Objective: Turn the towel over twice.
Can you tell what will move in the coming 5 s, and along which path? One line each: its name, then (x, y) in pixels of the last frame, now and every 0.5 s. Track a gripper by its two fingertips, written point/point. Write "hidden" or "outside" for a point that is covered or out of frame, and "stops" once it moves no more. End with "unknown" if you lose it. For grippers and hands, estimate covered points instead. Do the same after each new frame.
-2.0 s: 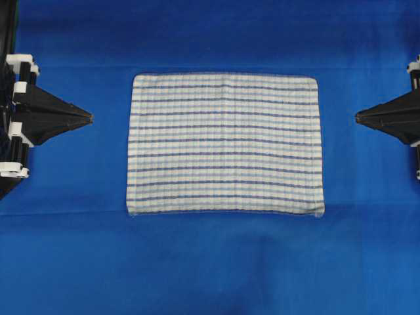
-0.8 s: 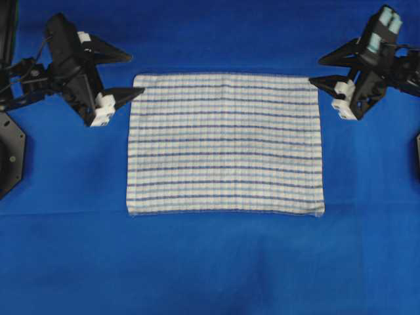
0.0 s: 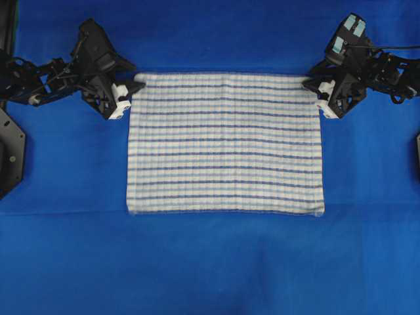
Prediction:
blue-striped white towel: (225, 144) (225, 142) (229, 120) (230, 59) (230, 24) (232, 34) (229, 82) (227, 115) (226, 133) (226, 136) (226, 139)
robot's left gripper: (135, 65)/(145, 83) (137, 75)/(138, 78) (142, 51)/(144, 54) outside outside (131, 0)/(133, 5) (136, 90)/(137, 95) (135, 162)/(135, 166) (137, 184)/(137, 188) (140, 180)/(138, 195) (143, 170)/(135, 209)
robot's right gripper: (304, 91)/(318, 67) (307, 84)/(313, 74) (314, 50)/(322, 40) outside outside outside (327, 91)/(330, 76) (323, 169)/(323, 155) (318, 196)/(318, 182) (317, 197)/(317, 183) (316, 208)/(315, 168)

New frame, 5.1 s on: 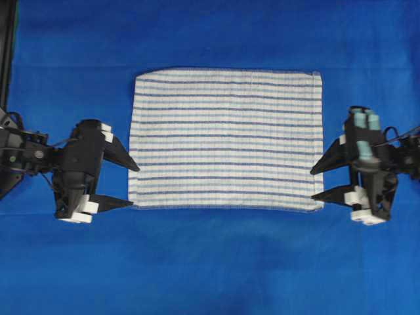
blue-striped white towel: (226, 140) (226, 140) (226, 140) (226, 140) (226, 140) (226, 139) (227, 130) (231, 89) (234, 49) (232, 67) (229, 85)
robot's left gripper: (142, 168)/(134, 208) (120, 139)/(110, 184) (117, 107)/(115, 151) (128, 61)/(138, 98) (140, 54)/(153, 85) (142, 64)/(150, 82) (143, 72)/(145, 76) (140, 40)/(142, 44) outside outside (127, 43)/(128, 48)
robot's right gripper: (316, 206)/(314, 165) (341, 173)/(335, 125) (328, 133)/(333, 89) (311, 95)/(327, 61) (306, 89)/(323, 61) (308, 88)/(319, 71) (309, 84)/(315, 73) (315, 43)/(323, 32) outside outside (338, 59)/(346, 43)

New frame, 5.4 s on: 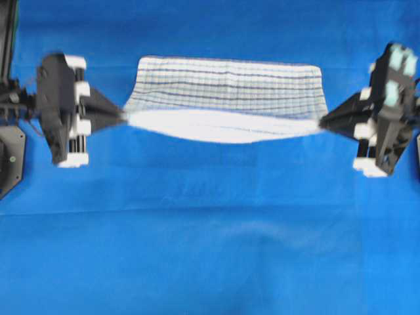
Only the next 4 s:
blue-striped white towel: (227, 98) (226, 119) (226, 125) (225, 131) (224, 137) stops
robot's left gripper: (131, 116)/(132, 120) (137, 173)/(136, 177) (140, 185)/(139, 189) (140, 185)/(138, 191) (146, 173)/(137, 214) (139, 151)/(129, 198) (92, 108)/(87, 158) (70, 106)/(67, 152) (70, 107)/(68, 152)
robot's right gripper: (322, 131)/(325, 115) (316, 177)/(318, 162) (312, 199)/(313, 185) (310, 204)/(312, 181) (309, 207)/(312, 168) (322, 189)/(322, 143) (368, 139)/(373, 91) (378, 135)/(385, 93) (374, 130)/(381, 92)

